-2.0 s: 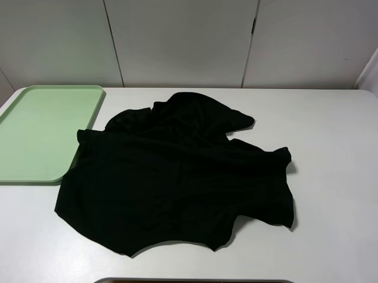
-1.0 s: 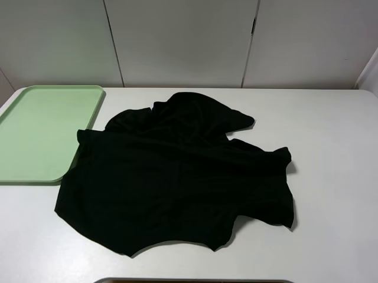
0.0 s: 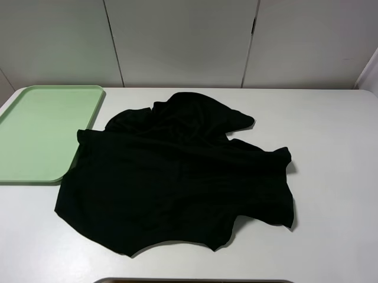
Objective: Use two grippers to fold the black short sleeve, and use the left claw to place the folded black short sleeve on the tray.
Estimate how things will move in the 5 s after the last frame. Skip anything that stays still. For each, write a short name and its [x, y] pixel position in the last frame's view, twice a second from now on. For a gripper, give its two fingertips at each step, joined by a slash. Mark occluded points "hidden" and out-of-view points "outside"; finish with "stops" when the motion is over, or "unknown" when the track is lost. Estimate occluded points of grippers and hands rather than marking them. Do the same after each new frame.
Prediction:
left gripper: outside outside outside [17, 131]/[20, 123] [38, 114]/[42, 105] [64, 104]/[69, 97] [81, 110]/[87, 103] [87, 107]/[92, 100] [92, 111]/[97, 105] stops
right gripper: outside outside [377, 143]/[377, 136] [350, 121]/[348, 112] [320, 118]/[316, 110] [303, 137]/[299, 130] [294, 156]/[289, 151] [288, 167]/[285, 157] [285, 170]/[282, 159] [281, 171]/[277, 160] [281, 167]/[278, 161]

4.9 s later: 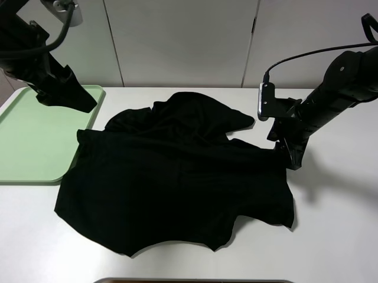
left gripper: [90, 111]/[96, 104] [90, 111]/[96, 104] [90, 110]/[96, 104] [96, 115]/[102, 109] [107, 129]/[112, 123] [100, 141]/[107, 134] [101, 143]/[111, 135] [101, 149]/[115, 140] [94, 155]/[109, 148] [93, 156]/[103, 152] [93, 156]/[101, 153]
right gripper: [281, 167]/[278, 160] [281, 167]/[278, 163] [283, 171]/[281, 167] stops

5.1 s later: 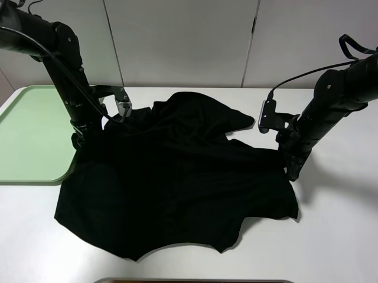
black short-sleeve shirt: [170, 177] [170, 177] [170, 177] [170, 177] [170, 178] [171, 174] [176, 152] [185, 97] [200, 71] [195, 118] [193, 125]
left gripper: [93, 156]/[101, 153] [97, 151]/[108, 145] [96, 152]/[109, 145] [93, 155]/[106, 150] [93, 157]/[99, 154] [95, 149]/[99, 147] [97, 112]/[102, 109] [99, 71]/[104, 67] outside [65, 44]/[70, 41] [86, 72]/[91, 70]
right gripper: [283, 169]/[282, 165] [283, 169]/[281, 165] [283, 169]/[281, 165] [283, 169]/[281, 165] [282, 168]/[281, 164] [284, 160]/[282, 156] [291, 122]/[289, 118] [311, 70]/[309, 64] outside [326, 28]/[324, 23] [304, 55]/[302, 50]

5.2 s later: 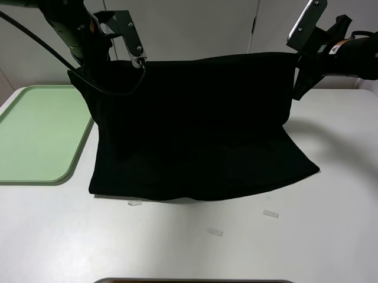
black short-sleeve shirt: [193, 127] [191, 148] [195, 157] [196, 161] stops
left gripper: [94, 83]/[99, 81] [94, 115]/[99, 114] [79, 158]/[84, 157] [75, 181]/[81, 180] [85, 160]/[92, 159] [83, 96]/[89, 91] [58, 57]/[64, 50] outside outside outside outside
right gripper: [295, 66]/[294, 61] [289, 120]/[287, 115] [301, 148]/[299, 144] [304, 168]/[300, 164] [302, 160]/[297, 155] [299, 120]/[294, 114] [294, 98]/[289, 92] outside outside [370, 39]/[367, 25] [362, 51]/[360, 35]

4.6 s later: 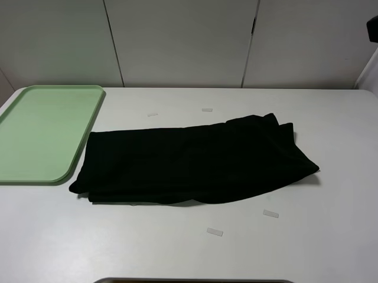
black short-sleeve shirt: [196, 161] [196, 161] [196, 161] [196, 161] [196, 161] [196, 161] [196, 161] [196, 161] [195, 161] [201, 161] [221, 160]
right gripper: [370, 39]/[367, 25] [360, 54]/[358, 37] [340, 64]/[338, 46] [286, 135]/[356, 119] [272, 122]/[316, 121] [289, 115]/[323, 117] [287, 132]/[313, 135] [284, 142]/[304, 147] [277, 142]/[287, 146] [277, 141]/[281, 143] [289, 138]/[294, 140]

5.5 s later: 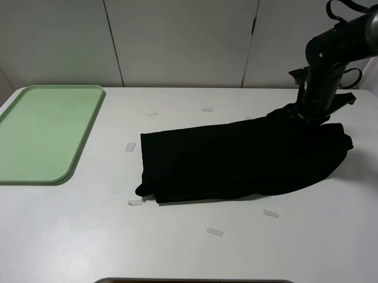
black short-sleeve shirt: [242, 158] [228, 160] [218, 161] [219, 160] stops
right gripper: [302, 136]/[307, 137] [277, 139]/[281, 139] [252, 139]/[258, 140] [221, 139]/[236, 142] [216, 132]/[224, 135] [218, 126]/[225, 129] [220, 121]/[227, 123] [217, 110]/[224, 113] [224, 84]/[229, 89] [249, 61]/[255, 66] outside

